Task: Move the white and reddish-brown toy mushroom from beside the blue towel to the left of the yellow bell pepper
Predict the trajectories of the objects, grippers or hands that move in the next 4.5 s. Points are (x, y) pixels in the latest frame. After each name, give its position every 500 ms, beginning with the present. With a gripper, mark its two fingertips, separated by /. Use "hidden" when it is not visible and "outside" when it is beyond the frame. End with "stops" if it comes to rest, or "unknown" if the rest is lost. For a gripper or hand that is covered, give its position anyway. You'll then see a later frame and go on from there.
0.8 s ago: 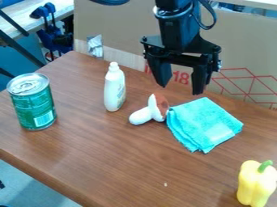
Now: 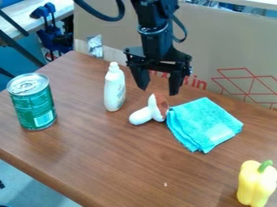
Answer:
white and reddish-brown toy mushroom: (151, 111) (151, 111) (151, 111) (150, 111) (150, 111) (146, 112) (139, 106) (127, 139) (125, 169) (126, 181)
black robot gripper: (144, 90)/(173, 95) (142, 96)/(171, 101) (142, 102)/(169, 105) (146, 105)/(167, 108) (150, 109)/(165, 111) (149, 112)/(157, 113) (142, 104)/(151, 106) (128, 136)/(137, 139) (124, 166)/(132, 170) (123, 177)/(133, 182)

